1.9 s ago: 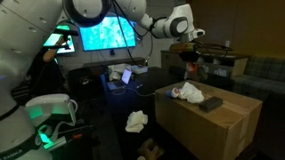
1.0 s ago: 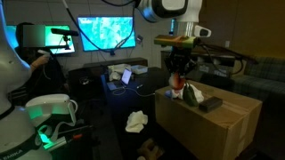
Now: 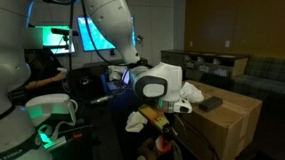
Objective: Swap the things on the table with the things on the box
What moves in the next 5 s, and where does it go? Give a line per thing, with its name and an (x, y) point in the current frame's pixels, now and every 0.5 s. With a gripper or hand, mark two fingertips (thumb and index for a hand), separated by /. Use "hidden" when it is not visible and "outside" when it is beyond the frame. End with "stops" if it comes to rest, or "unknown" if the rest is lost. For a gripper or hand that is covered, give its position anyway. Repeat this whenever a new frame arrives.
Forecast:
orange plush toy with green leaves: (169, 148) (168, 152) (167, 155) (167, 157) (168, 156) (170, 156) stops
operator's hand: (61, 72)/(65, 74) (57, 73)/(61, 75) (53, 74)/(57, 77) (51, 81)/(55, 84) (50, 86)/(54, 88) (48, 89)/(52, 91) (46, 91)/(50, 92) outside (45, 89)/(49, 91) (46, 87)/(50, 89) (44, 89)/(48, 91)
gripper: (165, 145)/(162, 142) (168, 145)/(162, 138) (180, 156)/(170, 140) outside outside outside outside outside outside outside outside

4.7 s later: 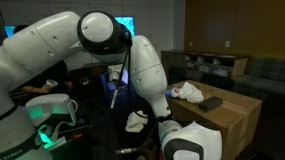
flat dark grey block: hidden hidden hidden hidden hidden hidden hidden hidden (190, 103) (182, 77) (178, 74)
operator's hand: (46, 86)/(50, 88) (42, 90)/(46, 93) (38, 91)/(42, 94) (37, 92)/(41, 94) (44, 88)/(48, 90) (50, 79)/(54, 82) (54, 68)/(58, 70) (59, 56)/(63, 58) (66, 47)/(70, 49) (80, 46)/(84, 49) (85, 49)/(89, 52)
gripper: outside outside outside outside outside outside outside outside (205, 112)/(203, 111) (192, 83)/(190, 83) (186, 79)/(184, 79)

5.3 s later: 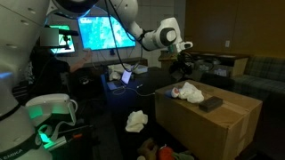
flat dark grey block: (178, 75) (181, 77) (185, 79) (198, 84) (202, 88) stops
operator's hand: (88, 50)/(92, 53) (92, 54)/(96, 56) (96, 57)/(100, 60) (97, 60)/(101, 63) (91, 60)/(94, 62) (80, 50)/(84, 51) (73, 50)/(76, 52) (67, 50)/(70, 52) (65, 51)/(69, 53) (66, 52)/(70, 54) (69, 55)/(73, 57)
gripper: (185, 79)/(183, 79) (185, 78)/(183, 78) (191, 82)/(189, 81) (200, 88)/(199, 87) (208, 86)/(201, 83) (210, 76)/(199, 74) (207, 72)/(195, 71) (199, 79)/(186, 78) (187, 79)/(175, 79) (171, 83)/(159, 82) (163, 87)/(151, 86)

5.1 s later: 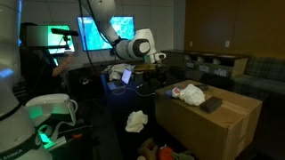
blue sponge: (170, 94) (170, 94) (170, 94) (170, 94) (170, 94) (171, 94) (172, 95) (169, 91) (165, 86) (161, 81) (150, 86)
operator's hand: (69, 55)/(73, 58) (74, 56)/(78, 58) (79, 56)/(83, 59) (82, 57)/(85, 60) (83, 58)/(86, 61) (83, 61)/(87, 64) (82, 60)/(85, 63) (79, 58)/(82, 60) (74, 55)/(78, 57) (70, 52)/(73, 54) (62, 55)/(65, 58)
gripper: (163, 87)/(151, 87) (163, 88)/(151, 88) (167, 88)/(155, 88) (175, 90)/(162, 89) (182, 91)/(168, 91) (183, 94)/(170, 93) (183, 95)/(170, 95) (182, 95)/(176, 95) (175, 91)/(173, 91) (164, 85)/(162, 85) (154, 90)/(152, 90)

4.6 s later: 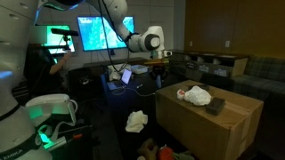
blue sponge: (159, 81) (148, 87) (137, 95) (129, 103) (133, 112) (139, 121) (144, 129) (145, 132) (146, 135) stops
operator's hand: (68, 52)/(72, 54) (62, 56)/(66, 59) (64, 63)/(67, 65) (69, 69)/(73, 71) (69, 69)/(73, 72) (69, 69)/(72, 72) (68, 70)/(72, 72) (69, 71)/(72, 73) (69, 72)/(72, 74) (69, 74)/(73, 76) (70, 75)/(74, 77)
gripper: (162, 85)/(160, 85) (152, 91)/(150, 91) (142, 99)/(140, 98) (134, 107)/(133, 106) (137, 114)/(136, 114) (143, 119)/(140, 117) (146, 119)/(140, 113) (140, 115)/(133, 109) (131, 113)/(125, 107) (132, 114)/(126, 108) (135, 120)/(129, 113)

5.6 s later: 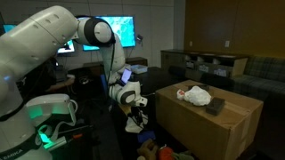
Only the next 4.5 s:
white cloth: (136, 122) (137, 123) (138, 123) (140, 122) (141, 116) (138, 105) (147, 92) (162, 81) (175, 80) (183, 84)
operator's hand: (71, 77)/(75, 79) (71, 77)/(74, 79) (71, 76)/(74, 79) (69, 71)/(72, 73) (64, 62)/(68, 65) (64, 55)/(68, 57) (72, 49)/(76, 52) (80, 49)/(83, 52) (83, 51)/(87, 53) (83, 51)/(87, 54)
gripper: (139, 124)/(133, 118) (139, 127)/(134, 121) (140, 126)/(136, 123) (141, 125)/(139, 123) (142, 116)/(140, 115) (137, 102)/(135, 101) (147, 89)/(144, 88) (163, 77)/(161, 76) (179, 76)/(176, 76) (189, 82)/(183, 80)

